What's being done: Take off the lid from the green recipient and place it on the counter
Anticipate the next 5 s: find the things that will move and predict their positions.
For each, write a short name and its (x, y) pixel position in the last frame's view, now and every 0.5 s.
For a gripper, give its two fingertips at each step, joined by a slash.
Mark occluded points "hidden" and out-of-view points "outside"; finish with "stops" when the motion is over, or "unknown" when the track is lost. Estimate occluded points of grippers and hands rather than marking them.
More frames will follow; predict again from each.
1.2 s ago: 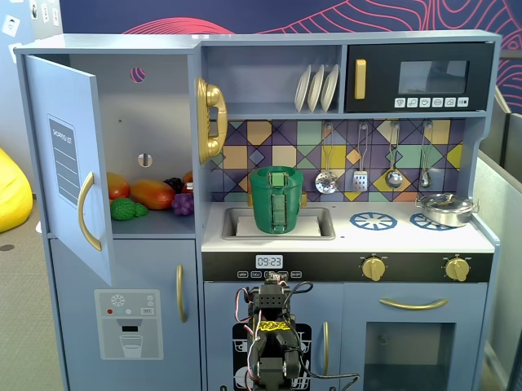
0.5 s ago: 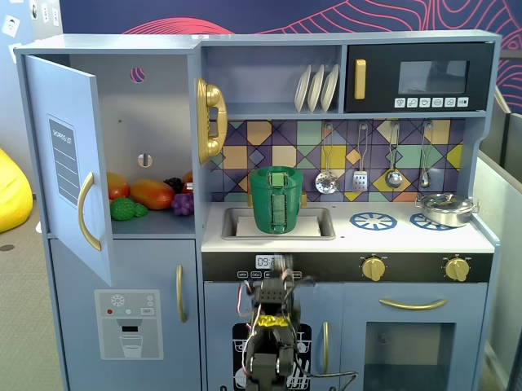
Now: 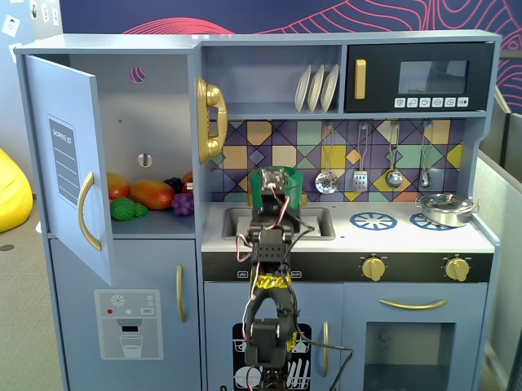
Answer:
green plastic lid: (277, 177) (277, 177) (277, 177) (277, 177) (276, 176) (275, 174) (294, 180) (344, 199) (366, 216) (364, 223) (362, 223)
black robot gripper: (266, 199)/(280, 199) (261, 186)/(281, 185) (262, 180)/(284, 179) (266, 180)/(285, 180) (271, 178)/(284, 178) (269, 173)/(282, 173) (286, 179)/(299, 178) (332, 198)/(345, 197) (348, 215)/(364, 214) (327, 209)/(346, 211) (290, 242)/(305, 244)

